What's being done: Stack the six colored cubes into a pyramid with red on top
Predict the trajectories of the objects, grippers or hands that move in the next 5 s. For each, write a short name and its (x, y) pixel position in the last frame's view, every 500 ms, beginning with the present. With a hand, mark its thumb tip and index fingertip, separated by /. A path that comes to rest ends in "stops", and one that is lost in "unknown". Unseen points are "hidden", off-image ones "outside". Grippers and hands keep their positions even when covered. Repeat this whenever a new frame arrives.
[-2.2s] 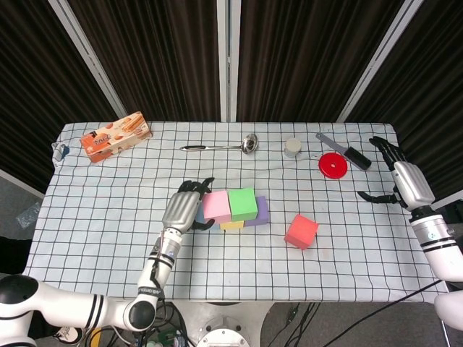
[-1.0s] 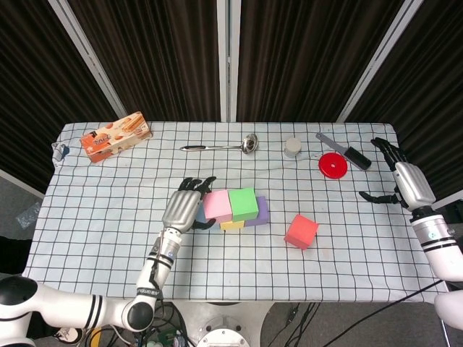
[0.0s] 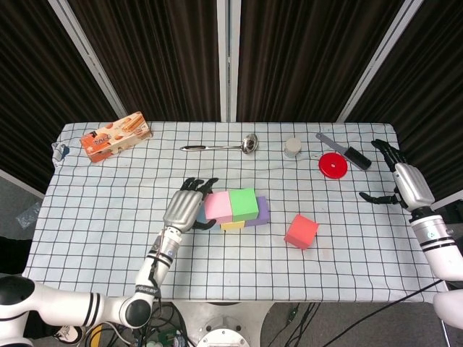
left robot hand: (216, 220)/(218, 179) (214, 223)/(218, 182) (213, 220)/(217, 180) (214, 218)/(217, 176) (213, 220)/(217, 179) (212, 224)/(218, 181) (153, 217)/(146, 172) (71, 220)/(43, 177) (67, 229)/(40, 184) (69, 232)/(43, 187) (71, 233)/(47, 189)
right robot hand: (360, 193)/(371, 142) (360, 194)/(372, 142) (360, 194)/(372, 143) (360, 194)/(373, 144) (358, 195)/(370, 145) (357, 196)/(370, 145) (326, 199)/(326, 148) (253, 213)/(232, 163) (217, 227)/(191, 184) (220, 225)/(197, 183) (220, 220)/(199, 183)

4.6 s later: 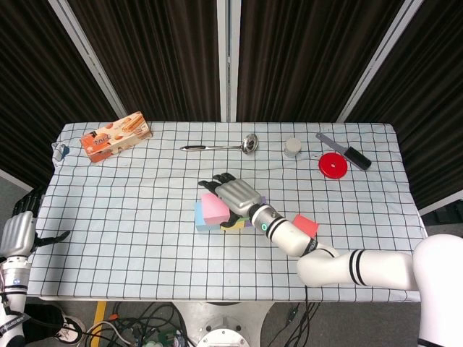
left robot hand: (69, 232)/(43, 187) (71, 233)/(48, 189) (74, 233)/(53, 189) (75, 234)/(54, 189) (75, 233)/(56, 189) (76, 236)/(57, 191) (77, 236)/(58, 192) (77, 237)/(58, 193) (78, 237)/(60, 192) (81, 237)/(63, 193) (80, 239)/(63, 195)
right robot hand: (221, 224)/(198, 183) (220, 219)/(199, 183) (218, 218)/(198, 181) (217, 219)/(198, 182) (217, 220)/(198, 183) (218, 220)/(200, 183) (218, 219)/(200, 183) (220, 224)/(199, 185) (240, 218)/(216, 174) (250, 218)/(228, 174) (247, 215)/(227, 176)

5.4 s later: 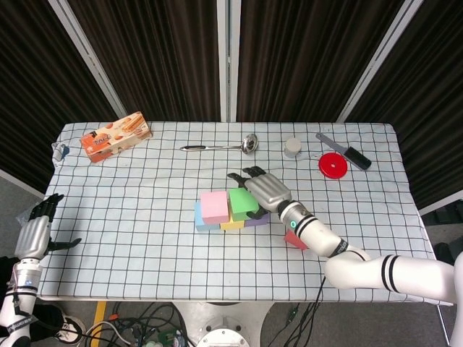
left robot hand: (81, 239)/(64, 195) (80, 238)/(63, 194) (83, 238)/(67, 193) (87, 239)/(73, 193) (88, 239)/(74, 194) (88, 239)/(74, 193) (88, 240)/(75, 194) (93, 241)/(80, 194) (96, 245)/(87, 198) (89, 244)/(80, 199) (87, 246)/(77, 200)
right robot hand: (247, 213)/(227, 175) (246, 215)/(226, 176) (245, 215)/(225, 177) (244, 215)/(226, 176) (244, 216)/(226, 177) (244, 217)/(225, 178) (245, 220)/(225, 179) (300, 213)/(281, 166) (317, 239)/(310, 189) (311, 250)/(315, 202) (302, 250)/(310, 203)

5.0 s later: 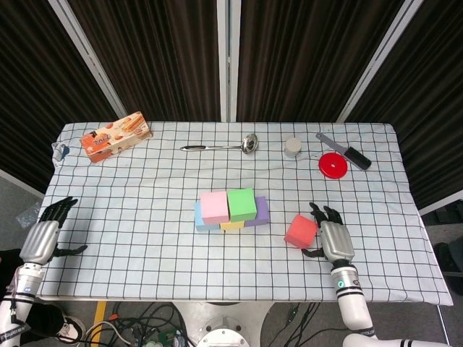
red cube: (301, 232) (300, 228) (290, 209) (262, 196) (232, 192) (230, 196) stops
left robot hand: (87, 246)/(77, 200) (88, 248)/(80, 202) (95, 244)/(86, 198) (102, 244)/(93, 197) (105, 250)/(97, 201) stops
right robot hand: (302, 250)/(310, 203) (303, 241)/(310, 200) (296, 224)/(294, 179) (271, 208)/(254, 163) (243, 202)/(219, 159) (241, 205)/(217, 164) (239, 207)/(216, 164) stops
human hand: outside (12, 253)/(17, 248) (24, 221)/(31, 218) (28, 202)/(37, 201) (17, 209)/(24, 206) (5, 230)/(9, 223) outside outside outside outside outside

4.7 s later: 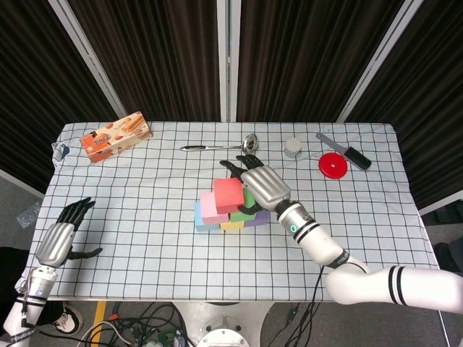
left robot hand: (102, 249)/(95, 202) (102, 249)/(95, 202) (102, 249)/(95, 202) (101, 249)/(94, 202) (103, 249)/(96, 202) (107, 242)/(101, 196) (114, 230)/(106, 184) (112, 239)/(104, 194) (111, 235)/(102, 189) stops
right robot hand: (238, 207)/(220, 162) (237, 208)/(218, 163) (237, 208)/(219, 164) (236, 208)/(219, 164) (239, 207)/(223, 162) (254, 205)/(240, 158) (273, 202)/(265, 159) (263, 204)/(255, 162) (257, 206)/(249, 165) (257, 206)/(249, 165) (254, 206)/(244, 166)

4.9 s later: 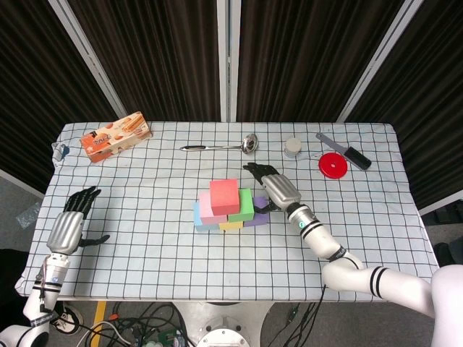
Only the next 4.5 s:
left robot hand: (109, 236)/(101, 190) (109, 236)/(100, 190) (107, 236)/(99, 191) (106, 236)/(97, 192) (105, 237)/(97, 192) (104, 236)/(96, 192) (104, 236)/(95, 192) (103, 236)/(95, 192) (103, 237)/(95, 193) (88, 236)/(78, 190)
right robot hand: (253, 207)/(243, 167) (258, 205)/(249, 164) (274, 204)/(269, 165) (273, 202)/(269, 164) (267, 200)/(263, 165) (263, 202)/(255, 167) (262, 202)/(254, 166) (261, 202)/(253, 167) (261, 201)/(255, 165) (319, 196)/(314, 153)

